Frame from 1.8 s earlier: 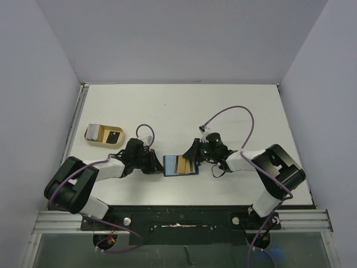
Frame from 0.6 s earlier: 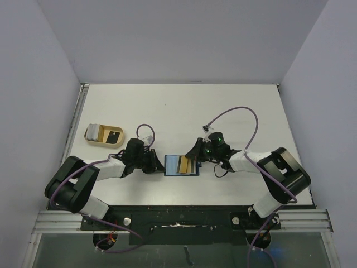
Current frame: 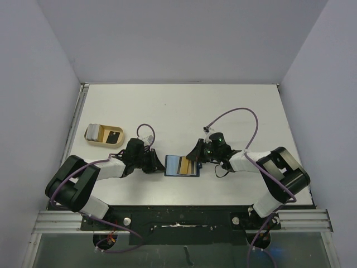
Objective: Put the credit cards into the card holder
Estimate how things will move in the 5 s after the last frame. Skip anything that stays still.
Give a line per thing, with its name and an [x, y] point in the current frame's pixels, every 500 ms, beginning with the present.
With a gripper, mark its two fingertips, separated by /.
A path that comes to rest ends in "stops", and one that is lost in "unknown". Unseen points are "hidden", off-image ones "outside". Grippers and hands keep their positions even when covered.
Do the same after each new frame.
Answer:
robot's right gripper: [186, 158]/[186, 158] [187, 158]/[187, 158] [187, 157]/[187, 157] [188, 158]/[188, 158] [188, 158]/[188, 158] [189, 159]/[189, 159] [188, 159]/[188, 159] [188, 159]/[188, 159] [186, 159]/[189, 160] [187, 157]/[194, 159] [182, 161]/[189, 163]

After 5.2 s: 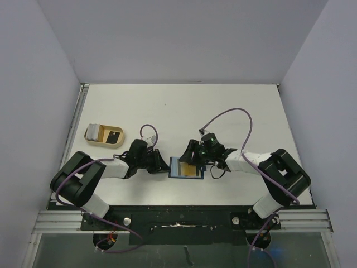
robot's left gripper: [169, 170]/[170, 170] [170, 170]/[170, 170] [170, 171]/[170, 170] [169, 171]/[170, 170] [167, 165]/[170, 164] [169, 167]/[172, 166] [171, 167]/[173, 166] [172, 166]/[174, 165] [176, 165]/[178, 164] [180, 165]/[181, 164] [183, 164]/[185, 163]
robot's right gripper: [180, 160]/[187, 163] [177, 162]/[183, 165] [179, 164]/[187, 166] [178, 165]/[183, 167] [181, 168]/[182, 168] [181, 168]/[181, 168] [181, 168]/[181, 168] [181, 168]/[181, 168] [181, 167]/[182, 167] [182, 164]/[186, 165] [192, 158]/[199, 160]

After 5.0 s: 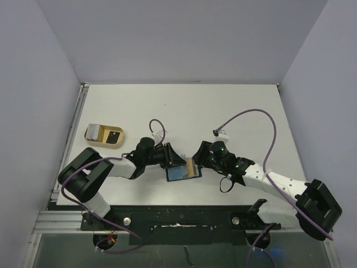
robot's left gripper: [184, 163]/[186, 163] [186, 163]/[187, 162] [170, 142]/[173, 142] [117, 127]/[121, 126] [97, 128]/[103, 127] [93, 129]/[99, 129] [94, 134]/[100, 134] [93, 135]/[98, 134] stops
robot's right gripper: [193, 157]/[201, 159] [198, 155]/[207, 157] stops

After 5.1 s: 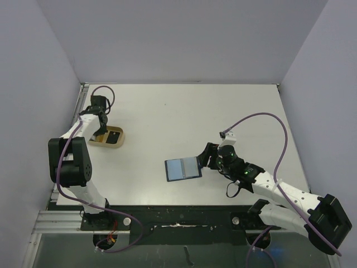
gold credit card: [101, 133] [101, 133] [102, 134] [102, 134] [102, 134] [103, 134] [104, 132] [105, 129] [117, 128] [148, 135] [162, 150]
robot's left gripper: [95, 134]/[96, 134] [95, 134]/[96, 134] [92, 134]/[98, 134] [93, 136]/[97, 136] [94, 135]/[96, 135] [96, 134]/[96, 134] [98, 133]/[98, 133] [100, 129]/[100, 129] [116, 124]/[116, 124] [144, 138]/[144, 138] [160, 155]/[160, 155]

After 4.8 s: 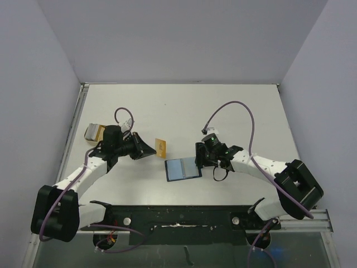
dark blue card holder: [184, 169] [177, 170] stops
gold credit card: [161, 148] [165, 155] [168, 163] [170, 168] [171, 169] [172, 170] [172, 169] [174, 169] [176, 170] stops
robot's left gripper: [156, 151]/[156, 151] [162, 158]/[162, 158] [164, 167]/[164, 167] [165, 169]/[165, 169] [166, 170]/[166, 170] [166, 174]/[166, 174] [167, 172]/[167, 172] [168, 172]/[168, 172] [170, 173]/[170, 173] [172, 174]/[173, 173] [169, 168]/[172, 167]
robot's right gripper: [196, 162]/[204, 161] [193, 167]/[197, 166] [194, 171]/[197, 171] stops

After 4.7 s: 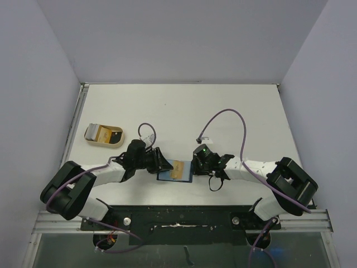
robot's left gripper: [170, 169]/[173, 168] [168, 170]/[172, 169] [173, 172]/[176, 171] [176, 171]/[178, 170] [173, 168]/[177, 167] [174, 169]/[177, 168] [178, 169]/[180, 169] [176, 167]/[180, 166] [160, 148]/[164, 147] [113, 130]/[119, 129] [92, 129]/[102, 129]
robot's right gripper: [192, 170]/[194, 170] [192, 171]/[194, 171] [192, 170]/[194, 170] [191, 170]/[193, 170] [191, 171]/[193, 171] [191, 171]/[193, 171] [191, 170]/[192, 170] [191, 168]/[194, 168] [191, 163]/[200, 162] stops

